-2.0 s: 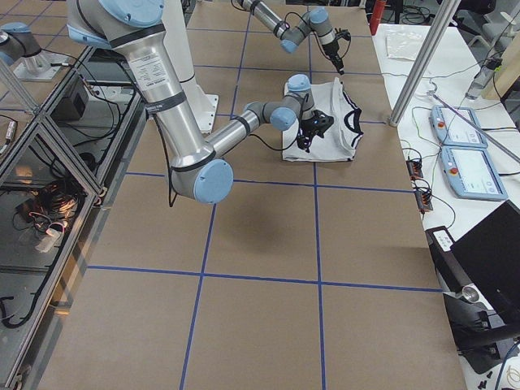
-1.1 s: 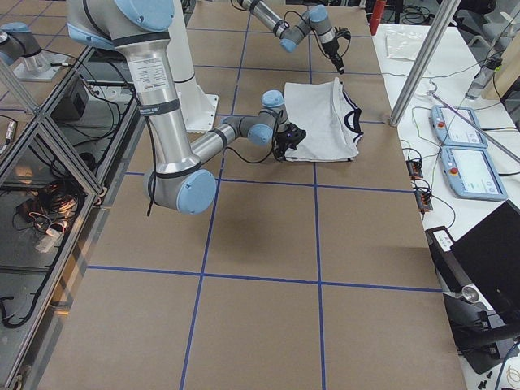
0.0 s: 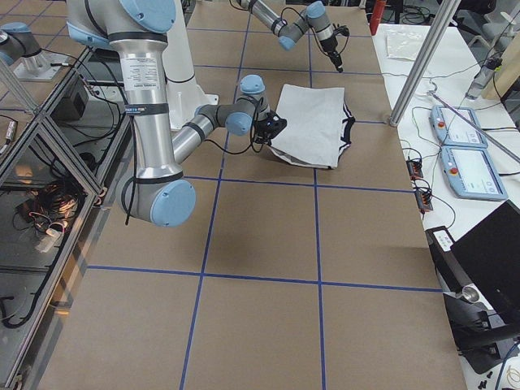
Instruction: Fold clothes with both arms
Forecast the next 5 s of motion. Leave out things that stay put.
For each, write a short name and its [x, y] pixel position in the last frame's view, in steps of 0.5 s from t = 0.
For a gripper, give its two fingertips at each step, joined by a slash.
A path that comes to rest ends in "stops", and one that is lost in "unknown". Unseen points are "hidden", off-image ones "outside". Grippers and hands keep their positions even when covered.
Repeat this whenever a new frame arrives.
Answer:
light grey shirt with black trim: [311, 126] [281, 134] [262, 138] [257, 139] [257, 139] [257, 139] [257, 139] [257, 139] [260, 137] [270, 130] [279, 124]
robot's left gripper: [339, 71]/[341, 73] [322, 67]/[324, 68] [297, 76]/[300, 76] [273, 79]/[280, 80] [262, 89]/[270, 93] [265, 93]/[270, 96] [264, 93]/[269, 96] [262, 94]/[266, 97] [261, 97]/[263, 98] [276, 91]/[276, 91] [306, 84]/[306, 84]
robot's right gripper: [270, 145]/[270, 145] [225, 143]/[225, 143] [198, 139]/[197, 140] [221, 128]/[209, 137] [266, 116]/[251, 129] [275, 115]/[260, 129] [276, 115]/[261, 128] [277, 112]/[262, 126] stops

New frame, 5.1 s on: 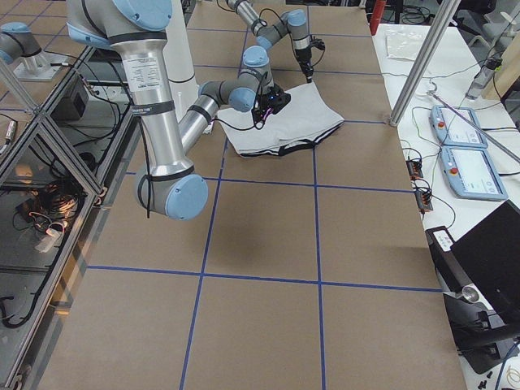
light grey shirt with black trim: [281, 123] [289, 120] [297, 118] [304, 116] stops
robot's left gripper: [313, 83]/[313, 83] [344, 88]/[344, 88] [341, 82]/[347, 85] [333, 79]/[339, 82] [332, 79]/[338, 82] [332, 79]/[338, 82] [331, 78]/[337, 81] [331, 77]/[337, 80] [330, 77]/[336, 79] stops
robot's right gripper: [279, 109]/[264, 123] [279, 109]/[264, 123] [277, 110]/[264, 123] [269, 116]/[257, 129] [269, 121]/[256, 133] [266, 126]/[256, 134] [264, 127]/[258, 133] [262, 129]/[261, 129] [261, 125]/[261, 126] [261, 126]/[260, 126] [263, 122]/[255, 130]

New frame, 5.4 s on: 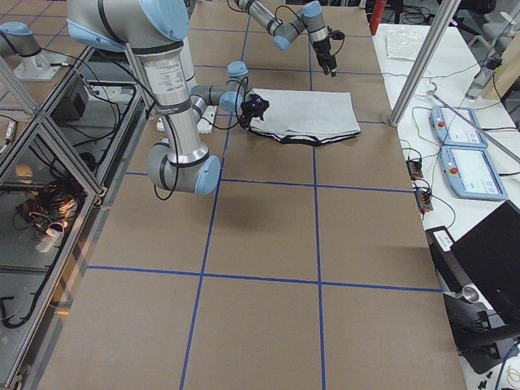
robot's left gripper: [327, 75]/[333, 77] [327, 75]/[333, 77] [327, 75]/[333, 77] [327, 75]/[333, 77] [327, 75]/[333, 77] [322, 76]/[328, 77] [288, 82]/[295, 82] [259, 84]/[266, 86] [250, 88]/[257, 90] [248, 91]/[254, 93] [250, 93]/[250, 93]
robot's right gripper: [262, 121]/[250, 131] [261, 121]/[251, 130] [261, 123]/[252, 130] [257, 127]/[256, 128] [258, 124]/[257, 124] stops

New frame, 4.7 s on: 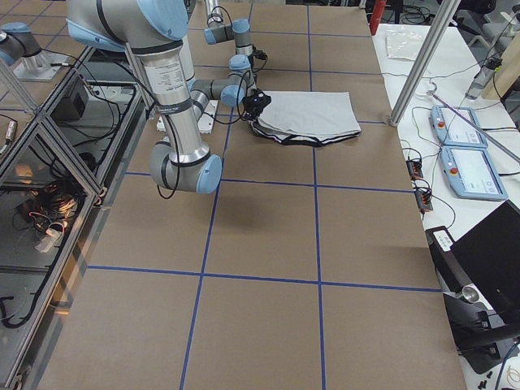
light grey shirt with black trim: [305, 116] [307, 116] [310, 116] [314, 116] [321, 115] [325, 116] [328, 117] stops
robot's left gripper: [248, 92]/[252, 94] [249, 93]/[249, 93] [264, 80]/[264, 80] [298, 73]/[298, 73] [321, 75]/[321, 75] [336, 79]/[336, 79] [348, 81]/[349, 81] [351, 74]/[357, 76] [353, 71]/[358, 73] [344, 88]/[345, 89] [336, 111]/[336, 111]
robot's right gripper: [258, 123]/[257, 123] [258, 123]/[257, 123] [266, 115]/[266, 116] [293, 109]/[293, 110] [324, 108]/[323, 109] [341, 113]/[341, 114] [354, 118]/[353, 120] [373, 117]/[367, 129] [374, 122]/[368, 137] [369, 124]/[363, 140] [369, 129]/[363, 146]

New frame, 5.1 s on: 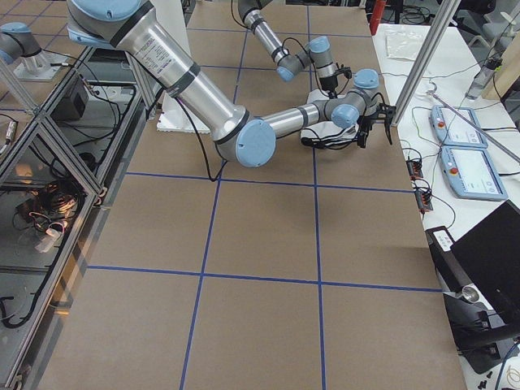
light grey shirt with black trim: [331, 119] [331, 119] [331, 119] [331, 119] [331, 119] [331, 119] [337, 122] [343, 126] [347, 128] stops
robot's left gripper: [337, 114]/[337, 114] [344, 117]/[344, 117] [362, 102]/[362, 102] [372, 92]/[372, 92] [374, 78]/[374, 78] [359, 62]/[359, 62] [351, 54]/[351, 54] [349, 54]/[349, 54] [348, 55]/[348, 55] [344, 54]/[345, 54] [331, 42]/[331, 43]
robot's right gripper: [369, 131]/[363, 147] [367, 137]/[361, 153] [360, 148]/[354, 164] [358, 138]/[352, 154] [346, 118]/[339, 133] [339, 116]/[338, 119] [346, 122]/[346, 122] [362, 139]/[362, 139] [377, 138]/[377, 138] [373, 136]/[373, 136] [360, 169]/[360, 170]

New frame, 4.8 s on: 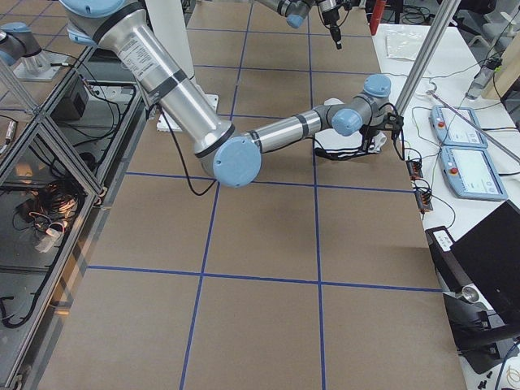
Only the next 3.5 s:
robot's left gripper: [337, 48]/[338, 48] [319, 31]/[319, 32] [309, 8]/[306, 11] outside outside stops
robot's right gripper: [364, 156]/[364, 156] [349, 180]/[348, 192] [308, 195]/[310, 219] [282, 206]/[284, 231] [282, 211]/[283, 237] [281, 216]/[282, 243] stops

